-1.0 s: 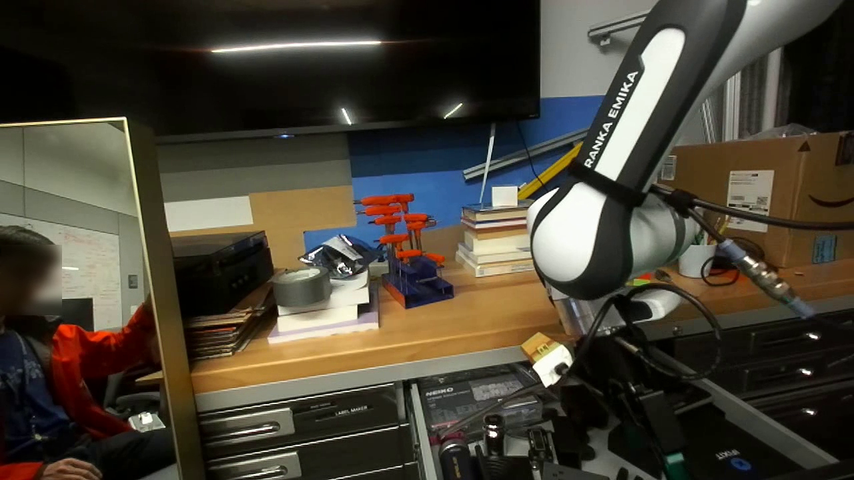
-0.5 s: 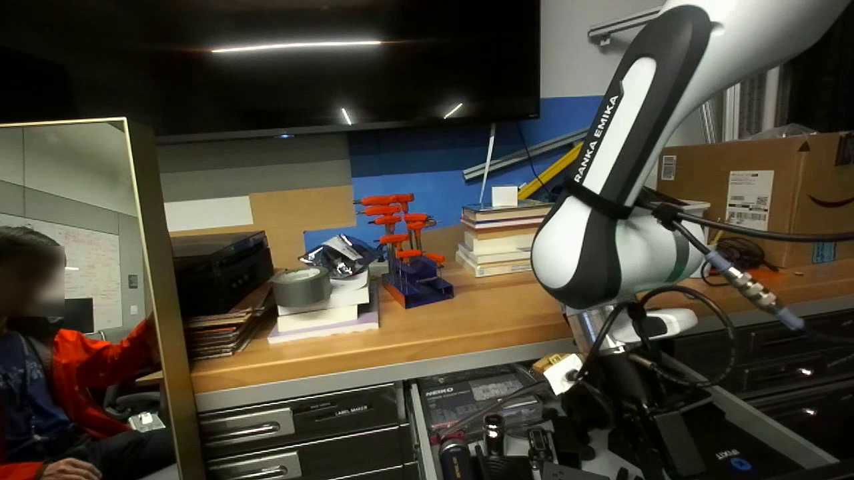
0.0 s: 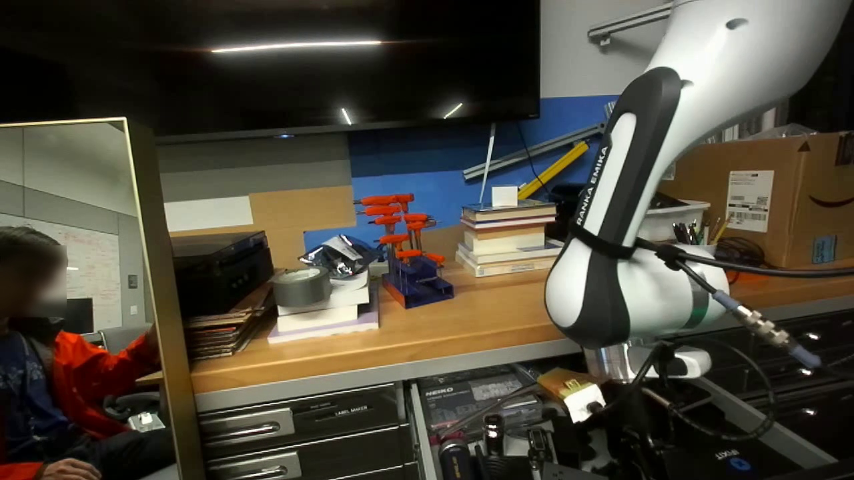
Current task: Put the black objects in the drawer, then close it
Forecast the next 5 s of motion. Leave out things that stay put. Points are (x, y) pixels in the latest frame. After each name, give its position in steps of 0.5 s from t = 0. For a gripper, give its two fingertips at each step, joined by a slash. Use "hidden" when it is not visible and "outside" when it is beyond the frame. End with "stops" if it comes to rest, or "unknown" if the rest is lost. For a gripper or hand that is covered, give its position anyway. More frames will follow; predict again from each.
black metal drawer: (611, 440) (597, 431) (576, 418) (558, 406) (551, 401) (550, 400) (550, 400) (550, 400) (550, 400) (546, 396) (539, 389)
gripper: outside outside/(600, 467) (596, 467)/(560, 416) (565, 428)/(531, 385) (558, 404)/(521, 364) (605, 401)/(566, 358) (725, 479)/(669, 422) outside outside/(569, 440) (576, 468)/(529, 432) (543, 454)/(506, 418)

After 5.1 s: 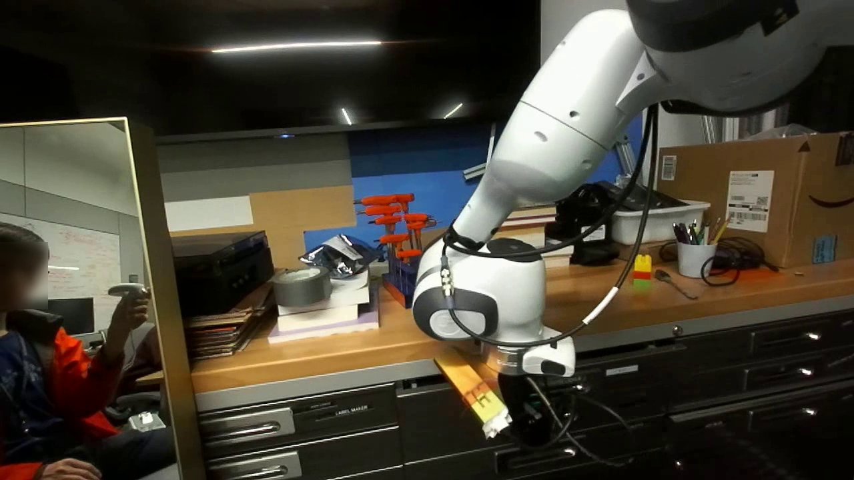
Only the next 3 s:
gripper: (527, 450)/(494, 412) (503, 441)/(476, 400) (520, 466)/(487, 424) outside/(556, 448) (674, 460)/(617, 431) (684, 363)/(633, 352) (675, 282)/(630, 279)

